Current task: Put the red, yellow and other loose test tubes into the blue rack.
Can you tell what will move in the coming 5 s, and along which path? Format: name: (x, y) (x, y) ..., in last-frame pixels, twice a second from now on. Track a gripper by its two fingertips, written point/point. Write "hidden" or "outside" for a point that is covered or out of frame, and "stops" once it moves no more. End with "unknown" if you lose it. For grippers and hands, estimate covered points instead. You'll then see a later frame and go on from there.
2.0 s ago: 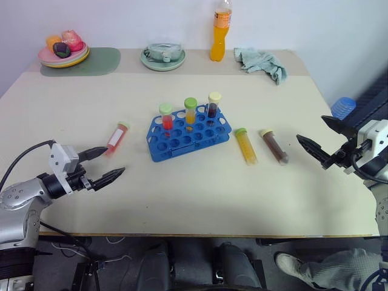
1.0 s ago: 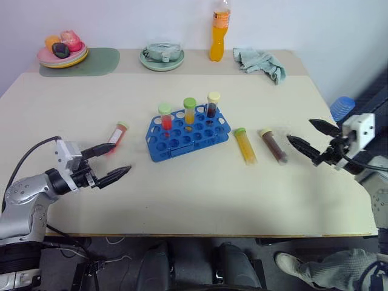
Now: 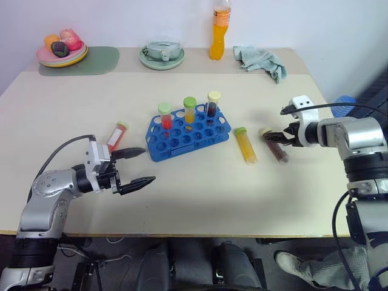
brown test tube with cream cap: (275, 145) (282, 145) (281, 144) (256, 128) (221, 109) (220, 109) (222, 110) (219, 111) (218, 112) (218, 118) (218, 122)
left gripper: (146, 150)/(156, 177) (156, 152)/(166, 178) (158, 151)/(168, 177) (156, 147)/(166, 172) (153, 141)/(165, 165) (152, 138)/(165, 163) (151, 138)/(164, 162) (149, 139)/(162, 164) (149, 142)/(162, 166) (150, 141)/(163, 165) (152, 138)/(165, 162)
right gripper: (263, 136)/(281, 130) (269, 140)/(281, 134) (267, 142)/(276, 135) (244, 122)/(256, 117) (214, 97)/(229, 95) (213, 97)/(228, 96) (215, 98)/(230, 97) (212, 100)/(227, 99) (211, 101)/(226, 98) (212, 101)/(231, 93) (222, 93)/(247, 78)

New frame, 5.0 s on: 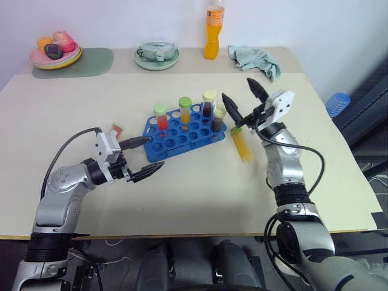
yellow test tube with green cap: (241, 144) (242, 144) (242, 144) (242, 144) (244, 144) (246, 144) (248, 143) (226, 156) (188, 117) (190, 118) (187, 115)
left gripper: (152, 138)/(165, 162) (157, 137)/(170, 162) (161, 140)/(173, 164) (162, 144)/(174, 167) (163, 148)/(174, 172) (165, 152)/(174, 180) (167, 157)/(173, 187) (161, 155)/(169, 182) (149, 139)/(161, 164) (144, 142)/(156, 166) (144, 141)/(156, 165)
right gripper: (222, 93)/(247, 78) (238, 107)/(262, 90) (238, 141)/(257, 123) (235, 139)/(253, 130) (234, 138)/(250, 130) (234, 138)/(247, 131) (234, 138)/(243, 132) (210, 155)/(218, 143) (173, 108)/(189, 99) (175, 109)/(192, 98) (173, 105)/(190, 96)

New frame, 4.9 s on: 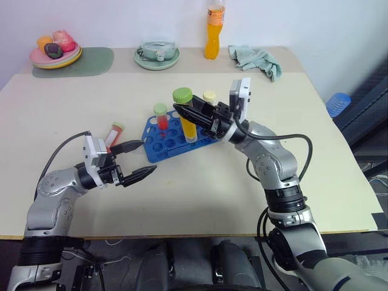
yellow test tube with green cap: (187, 115) (186, 116) (189, 115) (193, 116) (197, 116) (197, 117) (195, 119) (196, 124) (196, 129) (198, 129) (200, 129)
left gripper: (145, 141)/(157, 165) (140, 141)/(154, 164) (132, 142)/(147, 165) (128, 142)/(142, 164) (127, 142)/(141, 164) (127, 142)/(141, 165) (127, 144)/(141, 166) (127, 143)/(141, 165) (129, 141)/(142, 163) (131, 135)/(135, 148) (133, 129)/(128, 132)
right gripper: (173, 105)/(190, 95) (176, 105)/(192, 100) (180, 103)/(196, 101) (184, 104)/(200, 101) (189, 104)/(206, 102) (189, 105)/(206, 102) (185, 108)/(202, 104) (181, 115)/(199, 105) (180, 123)/(199, 105) (192, 122)/(210, 98) (204, 122)/(221, 91)

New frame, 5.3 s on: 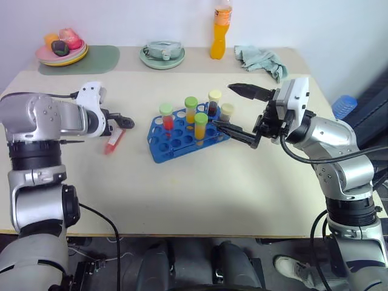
red test tube with white label: (116, 137) (116, 137) (113, 137) (116, 126) (137, 112) (165, 122) (176, 125) (179, 127) (181, 126) (184, 126) (182, 130)
left gripper: (134, 126)/(124, 123) (129, 130)/(120, 125) (124, 134)/(116, 128) (124, 123)/(117, 119) (144, 110)/(133, 105) (172, 120)/(161, 113) (183, 124)/(173, 116) (186, 126)/(176, 118) (189, 125)/(179, 117) (191, 126)/(181, 118) (189, 133)/(178, 122)
right gripper: (212, 121)/(228, 86) (211, 120)/(230, 86) (213, 119)/(234, 87) (215, 118)/(236, 88) (216, 119)/(238, 89) (219, 120)/(243, 92) (234, 148)/(256, 119) (245, 167)/(264, 139) (243, 164)/(262, 136) (241, 160)/(260, 132) (241, 159)/(262, 132)

